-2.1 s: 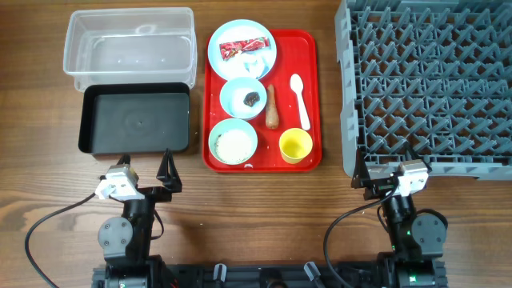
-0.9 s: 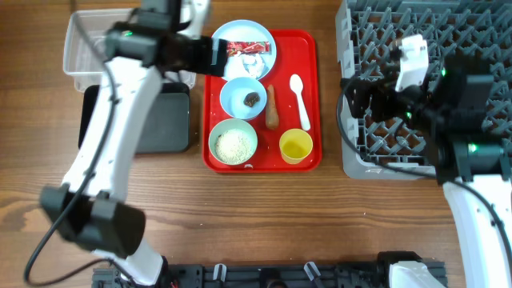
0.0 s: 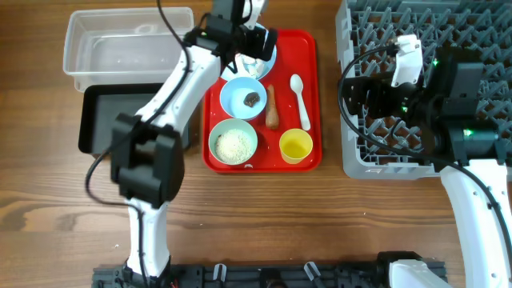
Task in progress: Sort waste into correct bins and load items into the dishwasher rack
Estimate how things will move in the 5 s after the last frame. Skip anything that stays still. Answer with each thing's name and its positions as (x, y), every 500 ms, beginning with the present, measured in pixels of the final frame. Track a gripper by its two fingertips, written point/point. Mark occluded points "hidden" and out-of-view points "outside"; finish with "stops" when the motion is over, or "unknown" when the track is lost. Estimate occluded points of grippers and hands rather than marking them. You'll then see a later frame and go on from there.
red candy wrapper: hidden (244, 47) (246, 29) (247, 11) hidden hidden hidden hidden hidden (126, 59) (126, 59)
crumpled white tissue: (249, 64) hidden hidden (242, 42) (190, 53) (149, 62) hidden hidden hidden (149, 62) (149, 62)
robot's left gripper: (242, 26)/(276, 40) (240, 50)/(270, 62) (252, 57)/(252, 57) (244, 19)/(244, 19) (153, 20)/(154, 19) (135, 42)/(167, 24) (176, 53)/(204, 47) (202, 104)/(229, 101) (231, 123)/(261, 131) (240, 142)/(255, 147) (248, 153)/(254, 155)

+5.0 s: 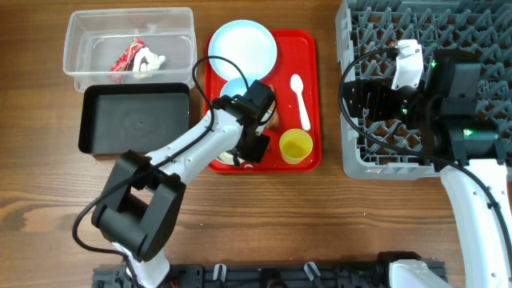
green bowl: (233, 142) (233, 142) (233, 136) (154, 112) (139, 105) (139, 101) (142, 94) (158, 93) (184, 107) (198, 127) (135, 94)
white rice: (234, 146) (234, 146) (232, 141) (150, 120) (131, 122) (129, 130) stops
robot's left gripper: (248, 153)/(254, 155) (252, 153)/(252, 153) (253, 138)/(253, 138) (167, 101)/(167, 101) (151, 95)/(151, 95) (131, 92)/(131, 91) (126, 84)/(126, 84) (144, 80)/(144, 80) (200, 104)/(200, 104) (219, 124)/(219, 124) (110, 86)/(110, 86)

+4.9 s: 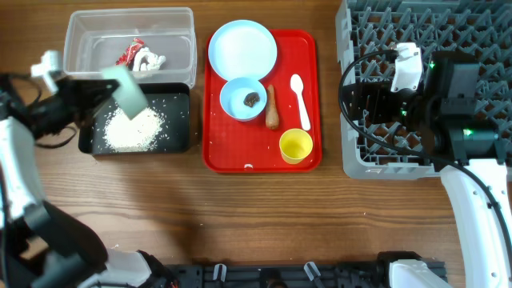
green bowl: (126, 92) (167, 101) (214, 124) (225, 133) (236, 142) stops
light blue bowl: (243, 98) (243, 98) (243, 98) (243, 98) (243, 98) hidden hidden hidden hidden hidden (178, 97)
robot's left gripper: (118, 83)/(118, 83) (112, 85)/(112, 85) (223, 122)/(223, 122) (247, 138)/(247, 138) (251, 144)/(266, 148) (258, 95)/(281, 106) (257, 100)/(272, 110) (253, 104)/(262, 110) (254, 106)/(261, 111) (257, 108)/(258, 108) (241, 83)/(241, 83)

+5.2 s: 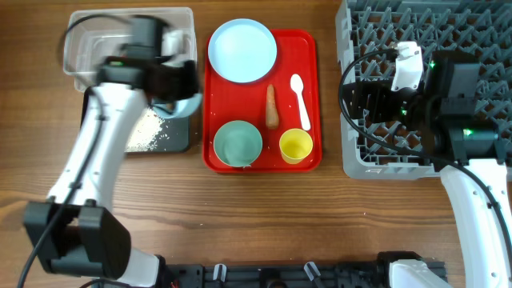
light blue bowl: (178, 97) (147, 100) (143, 98) (145, 94) hidden (228, 94) (231, 97) stops
robot's left gripper: (198, 85)/(198, 85) (148, 90)/(148, 90) (131, 90)/(131, 90) (160, 70)/(160, 70) (257, 91)/(257, 91) (250, 100)/(255, 101) (260, 77)/(279, 82) (273, 103)/(291, 109) (266, 106)/(284, 109) (263, 104)/(284, 107) (272, 107)/(276, 107)

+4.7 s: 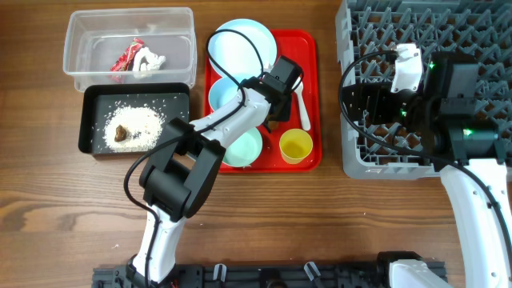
carrot: (272, 109) (271, 109) (175, 83) (150, 115) (156, 111) (159, 109) (160, 107) stops
yellow cup: (295, 146) (295, 146) (295, 146) (295, 146) (295, 146) (295, 146) (295, 146) (295, 146) (292, 139) (271, 97) (258, 71)
robot's left gripper: (266, 107)/(280, 109) (270, 108)/(274, 108) (178, 74)/(183, 72) (145, 118)/(147, 114) (145, 124)/(152, 114) (160, 103)/(178, 90) (256, 110)/(282, 117) (275, 134)/(292, 143) (284, 135)/(284, 135) (252, 84)/(252, 84) (244, 69)/(244, 69)
robot's right gripper: (342, 91)/(380, 87) (342, 91)/(380, 87) (342, 91)/(380, 87) (342, 91)/(380, 87) (342, 91)/(380, 87) (342, 91)/(380, 87) (342, 90)/(380, 86) (342, 90)/(380, 86) (342, 91)/(380, 87) (329, 72)/(361, 62) (296, 83)/(302, 60)

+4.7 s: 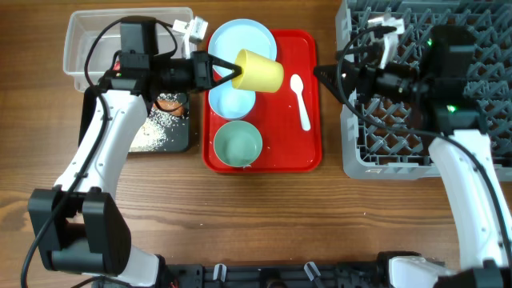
yellow cup: (258, 71) (259, 71) (259, 70) (257, 67) (258, 67) (260, 66) (271, 65) (332, 78) (389, 120) (390, 137) (379, 146)
robot's left gripper: (240, 71)/(240, 71) (244, 70)/(244, 70) (245, 71)/(245, 71) (245, 71)/(245, 71) (245, 71)/(245, 71) (245, 71)/(245, 71) (245, 71)/(245, 70) (233, 66)/(240, 63) (204, 87)/(216, 83) (198, 89)/(212, 85) (194, 92)/(210, 87)
robot's right gripper: (314, 70)/(335, 55) (276, 94)/(280, 67) (254, 89)/(260, 68) (254, 87)/(260, 69) (254, 84)/(260, 62) (255, 79)/(261, 58) (268, 69)/(273, 54) (333, 84)/(351, 84) (390, 120)/(414, 129) (381, 135)/(403, 144) (370, 130)/(401, 142)

